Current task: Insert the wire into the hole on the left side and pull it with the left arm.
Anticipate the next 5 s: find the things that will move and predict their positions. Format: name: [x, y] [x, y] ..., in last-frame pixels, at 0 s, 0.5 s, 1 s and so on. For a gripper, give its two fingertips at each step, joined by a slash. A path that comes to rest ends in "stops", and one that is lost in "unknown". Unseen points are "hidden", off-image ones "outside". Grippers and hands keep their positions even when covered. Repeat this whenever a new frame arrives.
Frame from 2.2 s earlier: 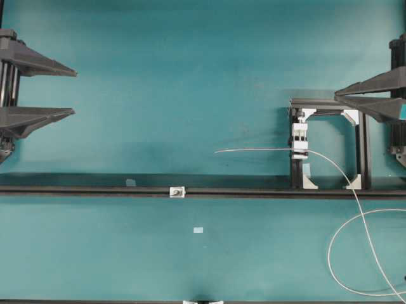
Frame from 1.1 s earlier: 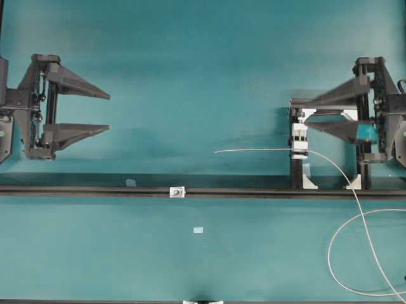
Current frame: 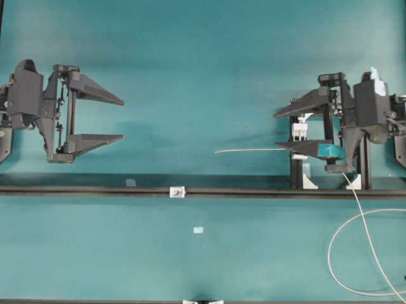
thin white wire: [351, 189] [351, 189] [351, 189] [351, 189] [351, 189] [351, 188] [351, 188] [350, 191] [349, 198] [345, 206] [336, 221]
robot's left gripper: [125, 105]/[123, 139] [125, 106]/[124, 140] [126, 106]/[124, 140] [126, 105]/[124, 139] [126, 105]/[125, 139] [126, 105]/[125, 140] [126, 105]/[125, 139] [129, 104]/[127, 139] [131, 108]/[129, 142] [123, 124]/[118, 159] [141, 149]/[136, 180]
robot's right gripper: [282, 148]/[281, 116] [270, 154]/[270, 124] [253, 160]/[253, 131] [249, 160]/[250, 134] [244, 159]/[246, 134] [244, 149]/[245, 143] [244, 147]/[245, 145] [248, 139]/[248, 137] [260, 135]/[260, 133] [266, 159]/[266, 157] [252, 184]/[252, 181]

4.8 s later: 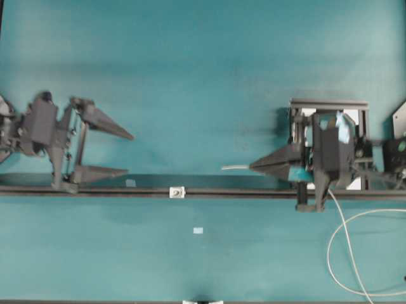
thin white wire: [340, 213] [333, 228] [330, 231] [330, 231] [330, 231] [328, 232] [326, 232] [325, 233] [319, 232] [313, 232] [310, 232]
robot's left gripper: [133, 140]/[127, 172] [151, 163]/[144, 194] [151, 172]/[143, 202] [151, 172]/[142, 202] [151, 172]/[143, 203] stops
robot's right gripper: [257, 170]/[257, 168] [246, 193]/[246, 191] [235, 201]/[236, 199] [234, 199]/[235, 197] [234, 198]/[234, 196] [234, 197]/[235, 195] [233, 197]/[233, 195] [229, 200]/[229, 198] [226, 197]/[227, 195] [221, 197]/[221, 195] [219, 197]/[219, 195]

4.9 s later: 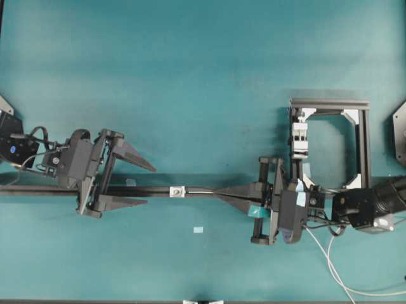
thin white wire: [310, 232] [307, 233] [303, 233] [299, 233] [296, 232] [295, 232] [291, 229] [289, 229] stops
robot's left gripper: [154, 173]/[146, 204] [154, 174]/[146, 204] [154, 174]/[146, 204] [154, 174]/[146, 204] [154, 174]/[146, 204] [154, 174]/[146, 204] [155, 175]/[147, 205] [157, 176]/[149, 206] [167, 181]/[159, 210] [164, 195]/[164, 195] [164, 197]/[164, 197]
robot's right gripper: [219, 197]/[219, 195] [217, 197]/[217, 195] [213, 199]/[213, 196] [207, 197]/[207, 195] [202, 198]/[202, 196] [199, 197]/[199, 195] [194, 193]/[194, 190] [192, 195]/[192, 193] stops

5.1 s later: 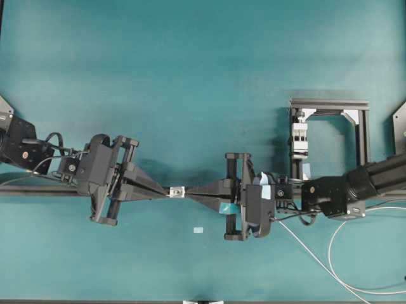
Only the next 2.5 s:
thin white wire: [286, 229] [280, 230] [266, 229] [258, 230] [254, 230] [253, 229]
robot's left gripper: [164, 197]/[164, 197] [159, 198]/[159, 198] [125, 190]/[125, 190] [111, 186]/[111, 186] [114, 170]/[105, 202] [118, 154]/[109, 194]
robot's right gripper: [191, 197]/[191, 195] [193, 215]/[193, 183] [198, 214]/[198, 182] [198, 214]/[198, 182] [198, 214]/[199, 182] [206, 210]/[207, 176]

